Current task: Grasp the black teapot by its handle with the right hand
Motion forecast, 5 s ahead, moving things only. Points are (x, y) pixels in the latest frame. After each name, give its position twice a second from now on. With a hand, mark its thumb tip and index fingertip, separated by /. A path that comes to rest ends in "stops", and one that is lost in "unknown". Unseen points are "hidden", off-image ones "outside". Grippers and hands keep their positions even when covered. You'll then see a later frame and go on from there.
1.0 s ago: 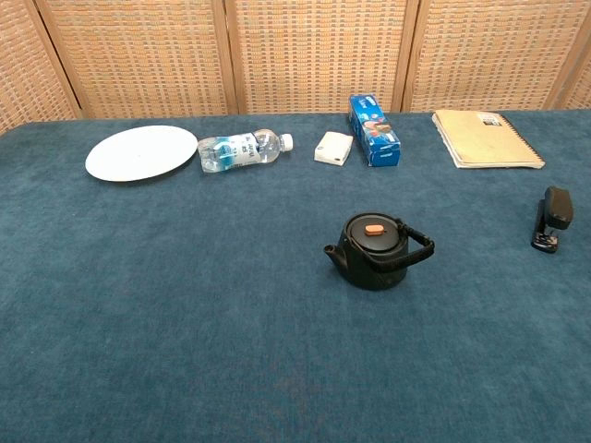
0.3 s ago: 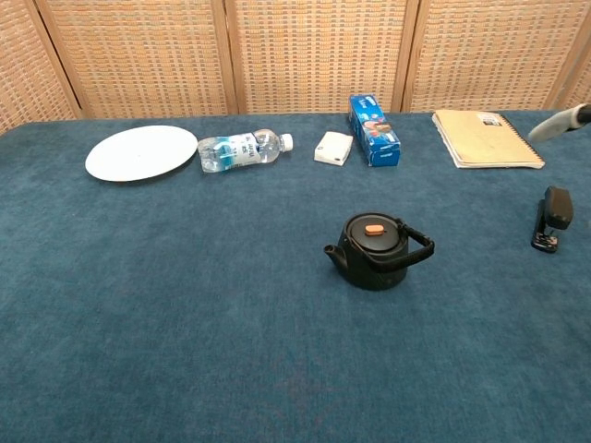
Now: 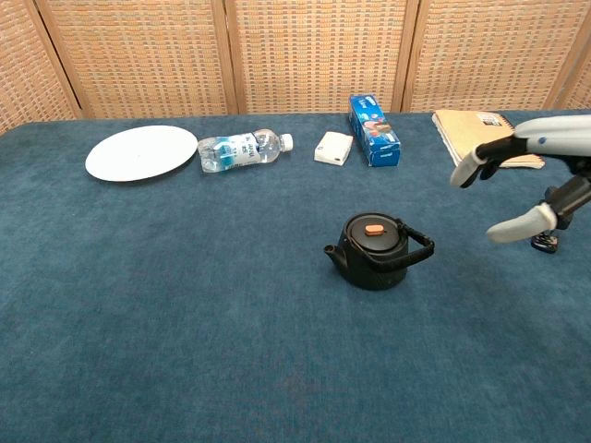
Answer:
right robot hand: (489, 234)/(453, 184) (404, 267)/(398, 232) (384, 263)/(379, 224) (370, 300)/(367, 259) (372, 315)/(382, 274) (359, 296)/(392, 246) (356, 291)/(402, 253) (355, 266)/(400, 252) (353, 256)/(397, 248) (349, 238)/(394, 236) (349, 221)/(394, 220)

